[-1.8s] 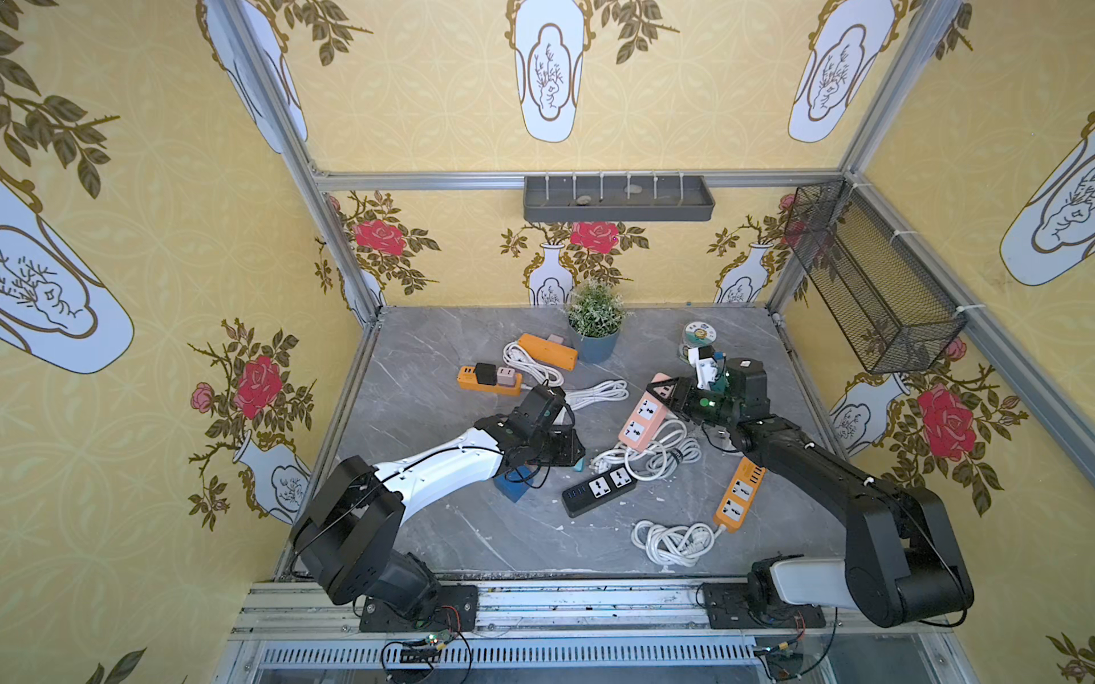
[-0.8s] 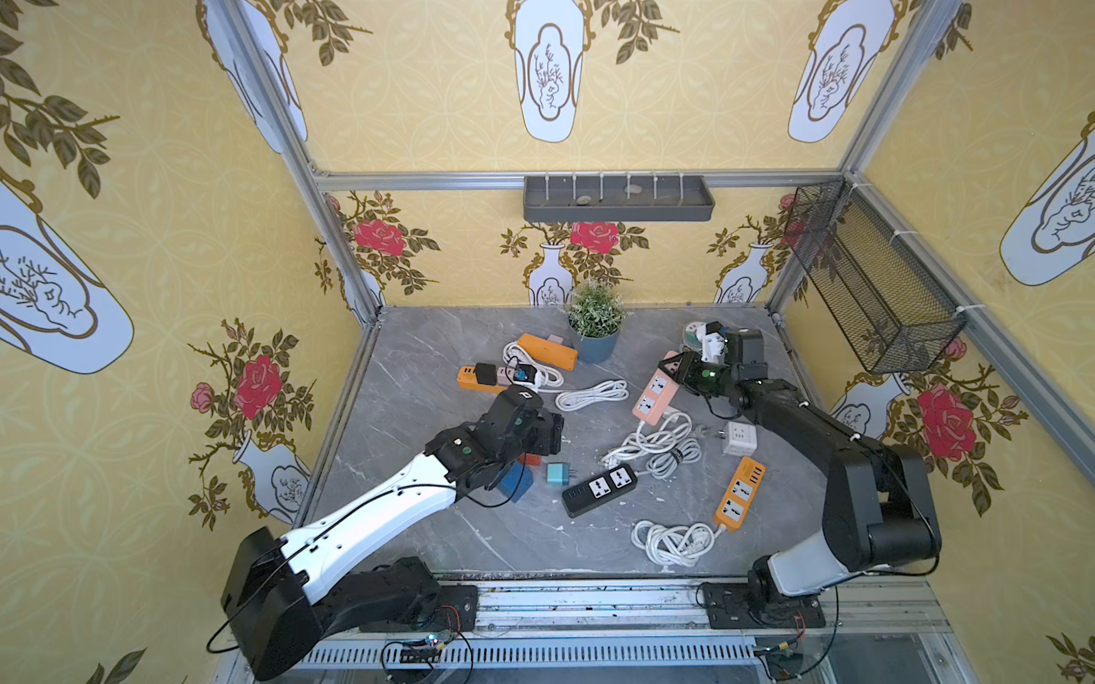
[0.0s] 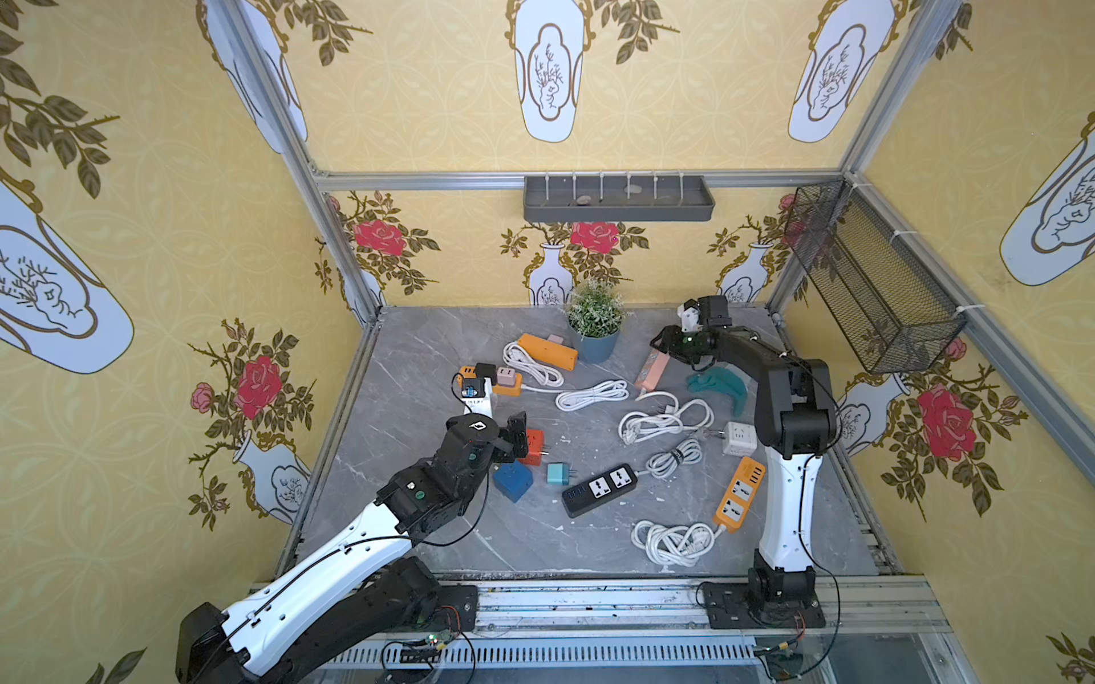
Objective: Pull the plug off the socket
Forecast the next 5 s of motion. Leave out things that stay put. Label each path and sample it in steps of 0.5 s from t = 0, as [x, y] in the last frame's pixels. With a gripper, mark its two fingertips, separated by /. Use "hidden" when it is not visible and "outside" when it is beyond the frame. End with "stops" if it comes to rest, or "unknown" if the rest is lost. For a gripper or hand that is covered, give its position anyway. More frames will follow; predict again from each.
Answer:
orange power strip: [489, 380] [489, 380] [489, 380] [489, 380] [490, 378] [506, 391] [529, 413] [533, 416] [533, 414] [526, 411] [527, 407]
black plug adapter: [486, 373] [486, 373] [486, 373] [486, 373] [487, 371] [504, 385] [524, 405] [525, 407] [524, 404] hidden [520, 400]
pink plug adapter: [506, 376] [506, 376] [506, 376] [506, 376] [506, 374] [522, 388] [542, 408] [541, 409] [539, 405] [526, 410] [583, 388]
robot's left gripper: [481, 414]/[525, 414] [464, 396]/[513, 394] [450, 401]/[492, 384] [428, 423]/[462, 395] [424, 423]/[460, 395] [440, 419]/[473, 393] [505, 408]/[523, 384] [514, 415]/[525, 396] [517, 416]/[524, 400] [517, 414]/[524, 399] [507, 380]/[522, 365]
robot's right gripper: [653, 342]/[668, 349] [658, 320]/[680, 327] [574, 364]/[592, 353] [521, 385]/[534, 355] [503, 381]/[508, 366] [517, 393]/[519, 384] [541, 418]/[545, 409] [537, 419]/[541, 410] [534, 412]/[539, 404] [522, 420]/[527, 411] [578, 394]/[585, 389]

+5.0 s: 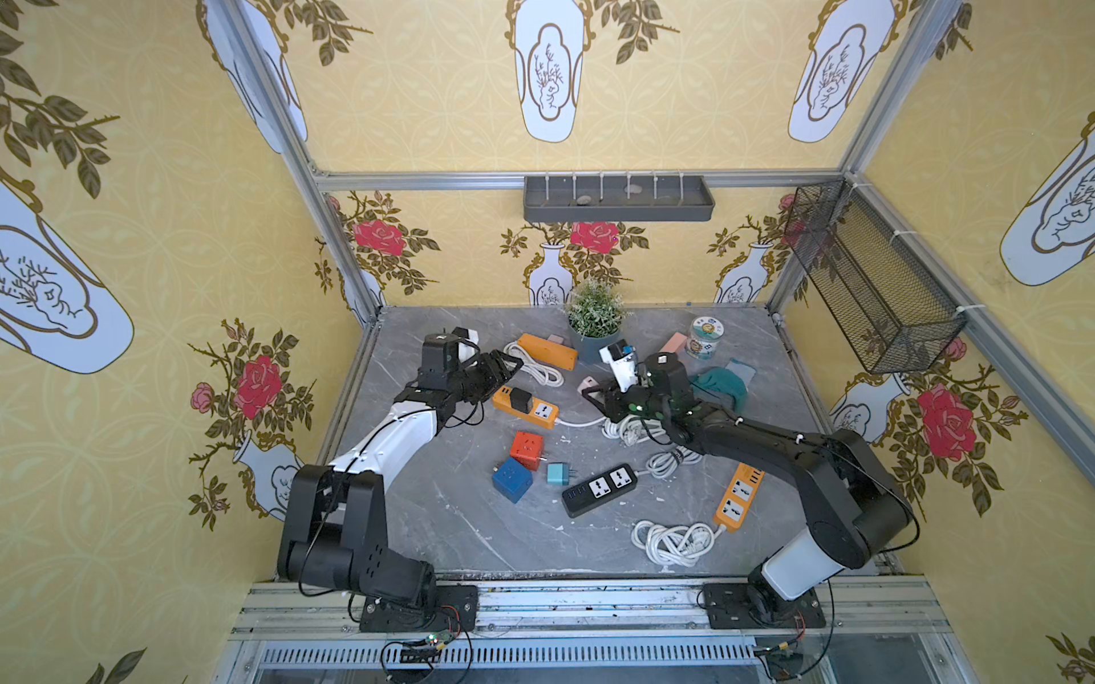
robot's left gripper: [506, 376]/[521, 362] [484, 377]/[524, 373] [457, 402]/[497, 389] [462, 403]/[500, 386] [496, 424]/[515, 397] [504, 418]/[525, 387] [504, 409]/[523, 387] [516, 404]/[526, 393] [517, 405]/[526, 393] [515, 410]/[524, 398] [516, 418]/[524, 405]
robot's right gripper: [583, 393]/[590, 388] [606, 375]/[610, 380] [584, 378]/[591, 384] [591, 372]/[609, 386] [583, 390]/[597, 395] [547, 388]/[563, 391] [544, 395]/[558, 397] [540, 400]/[552, 403] [539, 406]/[547, 408] [539, 414]/[546, 415] [539, 418]/[545, 420]

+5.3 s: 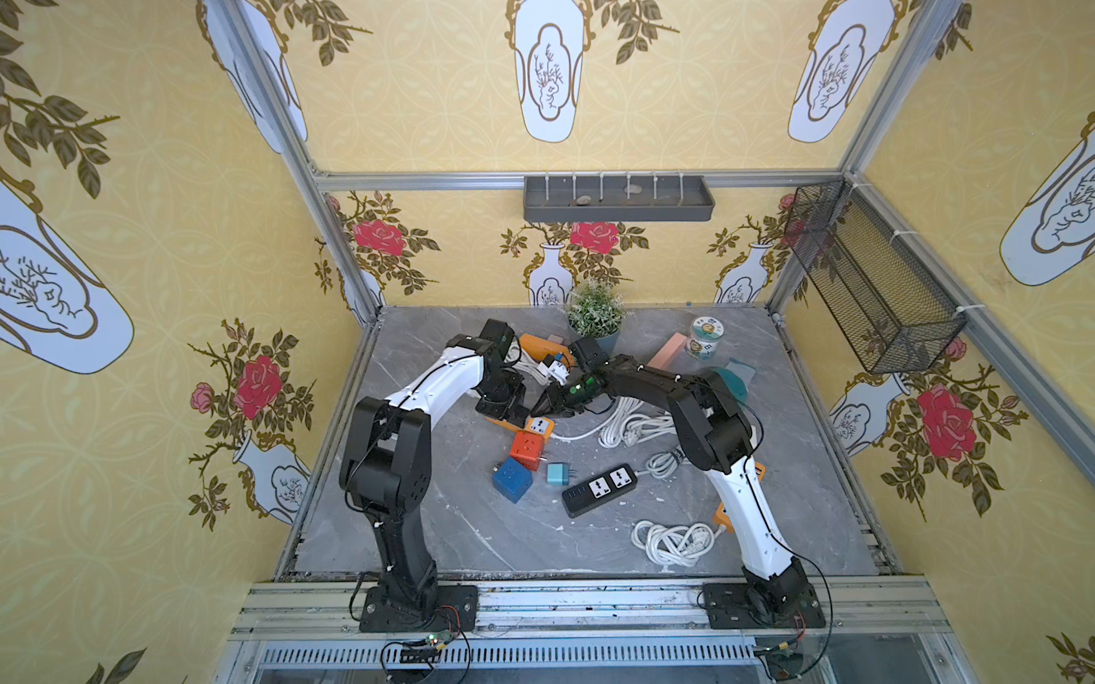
black plug adapter: [517, 416] [511, 412] [506, 408] [484, 403] [457, 397] [447, 395] stops
robot's left gripper: [515, 419]/[522, 406] [520, 421]/[526, 408] [505, 412]/[514, 404] [460, 407]/[468, 399] [439, 396]/[450, 385] [425, 387]/[445, 369] [503, 378]/[515, 360] [528, 374]/[543, 355] [529, 377]/[544, 359] [532, 376]/[540, 369] [526, 346]/[533, 342]
robot's right gripper: [537, 421]/[543, 422] [538, 420]/[545, 420] [555, 388]/[574, 386] [627, 388]/[646, 389] [661, 379]/[676, 388] [653, 375]/[667, 383] [609, 369]/[623, 373] [607, 377]/[621, 380] stops

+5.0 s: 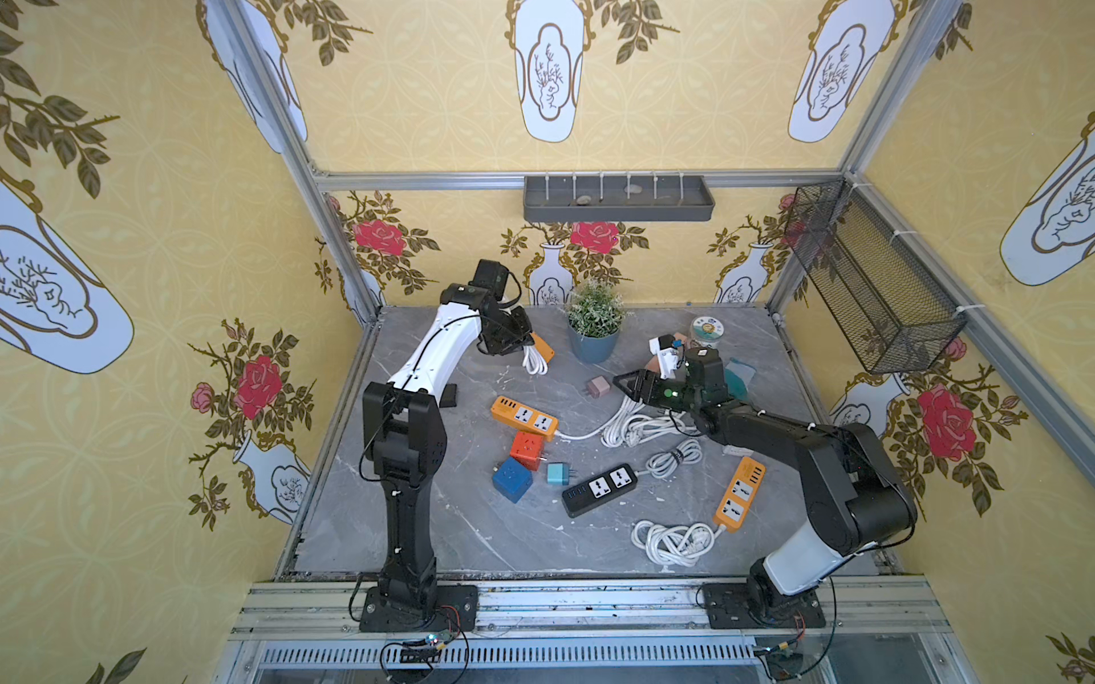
orange power strip: [536, 344] [561, 371] [590, 411] [582, 440] [577, 456] [578, 460] [576, 465] [578, 464] [590, 451] [595, 440] [594, 435]
pink plug adapter: hidden hidden hidden [588, 418] [583, 436] [581, 442] [583, 445] hidden [600, 431] [609, 422] [611, 416]
robot's left gripper: [526, 346]/[533, 342] [554, 354]/[560, 352] [575, 414]/[582, 418] [534, 502]/[538, 510] [488, 521]/[492, 533] [496, 492]/[509, 519] [497, 426]/[535, 431] [519, 434]/[544, 420] [549, 444]/[571, 435] [584, 442]/[598, 435] [585, 440]/[592, 434]
robot's right gripper: [614, 380]/[628, 384] [616, 369]/[630, 369] [636, 386]/[649, 385] [620, 397]/[632, 394] [596, 417]/[609, 415] [593, 422]/[610, 418] [565, 434]/[587, 425] [567, 450]/[582, 440] [590, 432]/[602, 424] [598, 417]/[610, 409] [593, 416]/[605, 407]

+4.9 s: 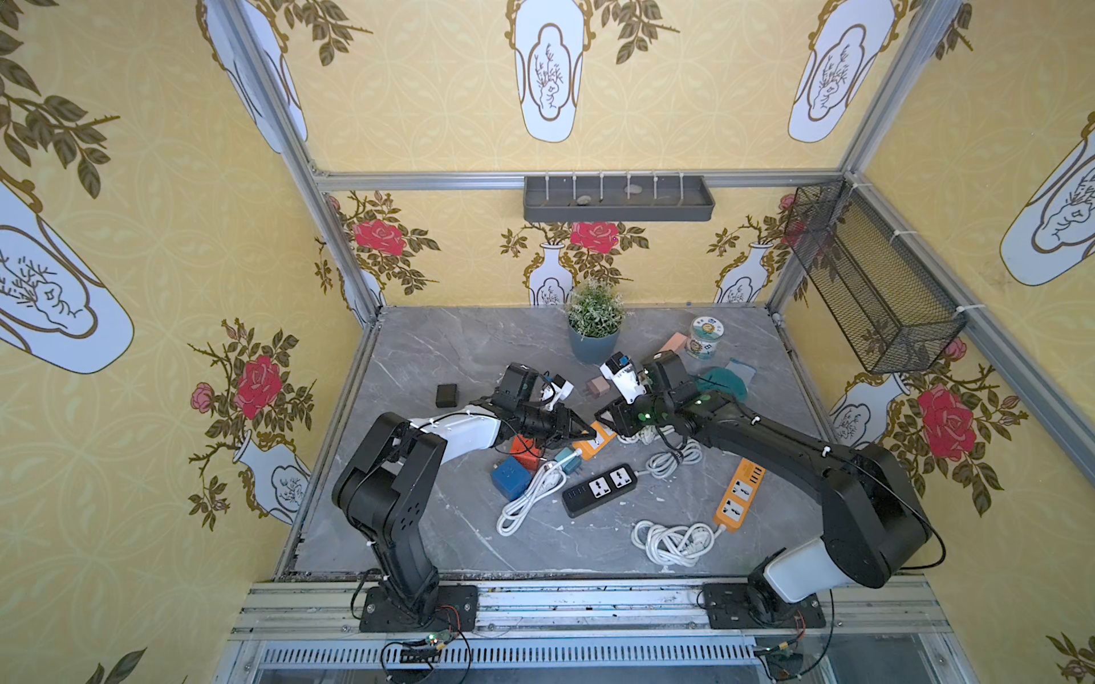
orange power strip: [594, 438] [594, 422] [567, 378] [501, 360] [472, 353] [465, 354] stops
pink plug adapter: [609, 419] [616, 402] [650, 383] [658, 380] [655, 380] [650, 383] [627, 390] [578, 395] stops
red cube socket: [527, 448] [527, 448] [521, 444] [507, 443] stops
robot's left gripper: [588, 440]/[595, 436] [580, 431]/[586, 425] [558, 395]/[565, 390] [478, 386]/[485, 378] [464, 360]/[471, 352] [451, 370]/[465, 356] [424, 367]/[447, 353] [458, 393]/[483, 384] [474, 379]/[495, 369] [510, 368]/[536, 367] [457, 385]/[499, 376]
robot's right gripper: [596, 416]/[608, 408] [606, 398]/[619, 392] [636, 377]/[650, 376] [646, 374]/[658, 377] [644, 374]/[655, 377] [646, 373]/[658, 376] [605, 392]/[616, 395] [572, 400]/[586, 402] [579, 370]/[605, 371] [691, 369]/[714, 384] [670, 352]/[690, 372]

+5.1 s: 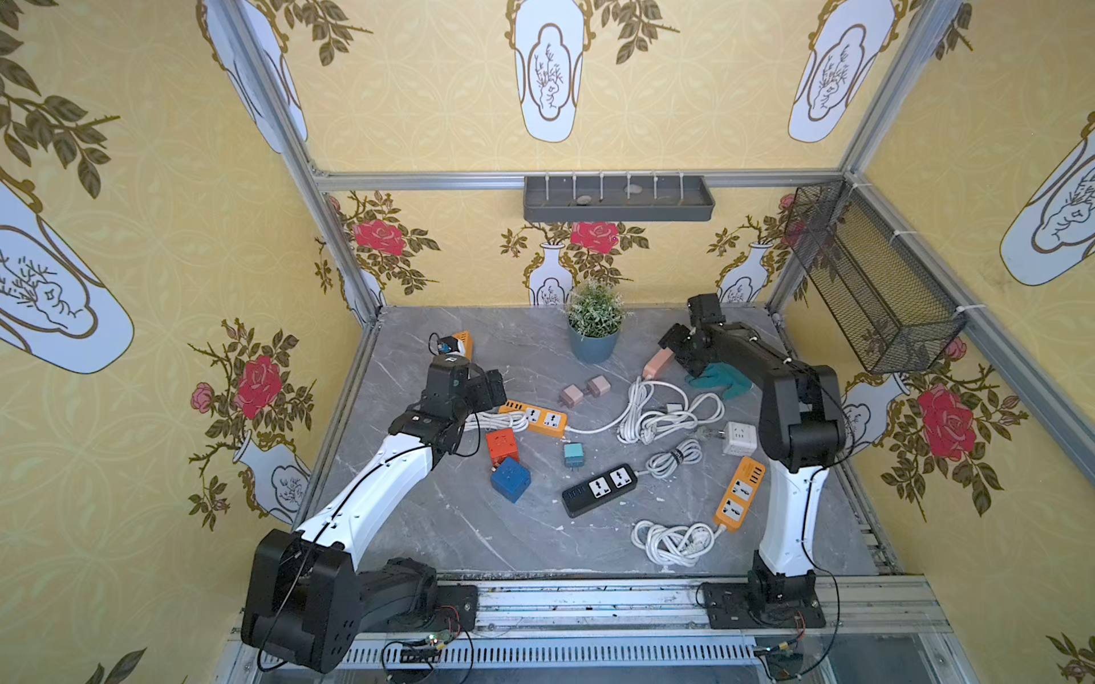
pink power strip: [662, 357] [659, 357] [662, 354] [644, 354] [634, 366] stops
robot's left gripper: [457, 386]/[499, 377] [452, 378]/[495, 371] [502, 362]/[533, 362] [548, 363]/[561, 357] [534, 365]/[549, 357] [491, 365]/[520, 361] [429, 398]/[472, 386] [405, 407]/[453, 396] [400, 424]/[444, 415] [419, 412]/[461, 412] [409, 419]/[453, 419]
robot's right gripper: [663, 344]/[684, 364] [650, 353]/[668, 365] [652, 359]/[662, 366] [631, 361]/[635, 364] [627, 369]/[633, 378] [642, 350]/[667, 363] [761, 389]/[798, 414] [753, 387]/[792, 405] [730, 416]/[770, 426] stops

